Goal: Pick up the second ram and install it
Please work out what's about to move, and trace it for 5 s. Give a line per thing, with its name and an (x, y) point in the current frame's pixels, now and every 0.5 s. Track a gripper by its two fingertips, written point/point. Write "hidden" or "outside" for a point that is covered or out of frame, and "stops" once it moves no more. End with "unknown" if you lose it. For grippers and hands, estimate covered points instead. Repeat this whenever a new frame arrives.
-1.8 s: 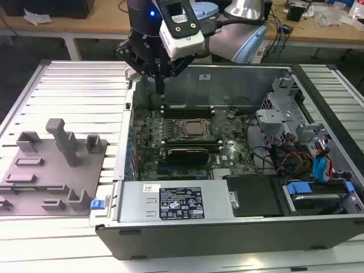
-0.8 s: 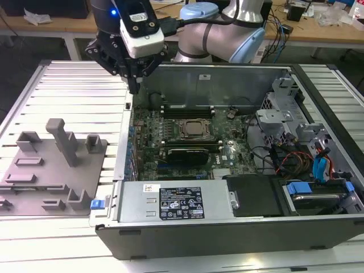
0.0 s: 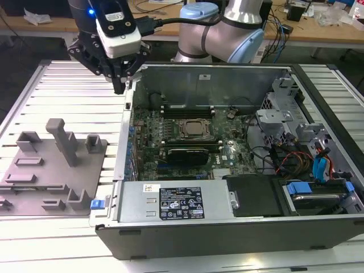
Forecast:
black two-finger gripper: (117, 94)/(122, 94) (105, 94)/(110, 94) (96, 94)/(100, 94) (88, 94)/(92, 94) (80, 94)/(85, 94) (68, 94)/(73, 94) (57, 94)/(62, 94) (47, 94)/(52, 94) (39, 94)/(43, 94) (24, 94)/(29, 94) (12, 94)/(16, 94)

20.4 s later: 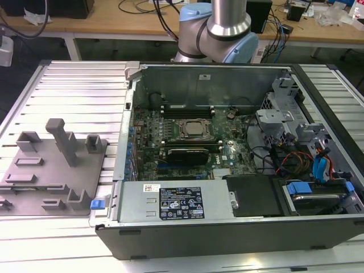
black two-finger gripper: outside outside outside (0, 143)/(3, 134) (0, 146)/(4, 137) (0, 148)/(6, 139) (1, 150)/(7, 140) (2, 152)/(9, 142) (6, 156)/(12, 147) (10, 161)/(16, 151) (14, 165)/(20, 155)

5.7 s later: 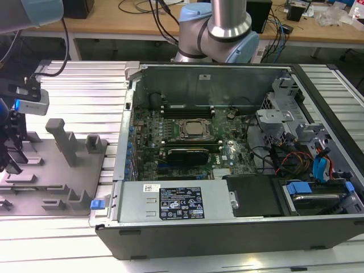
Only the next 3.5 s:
black two-finger gripper: (19, 172)/(26, 162) (21, 176)/(27, 165) (22, 179)/(28, 169) (23, 182)/(29, 172) (25, 185)/(30, 175) (28, 187)/(33, 177) (30, 190)/(35, 180) (33, 193)/(38, 183)

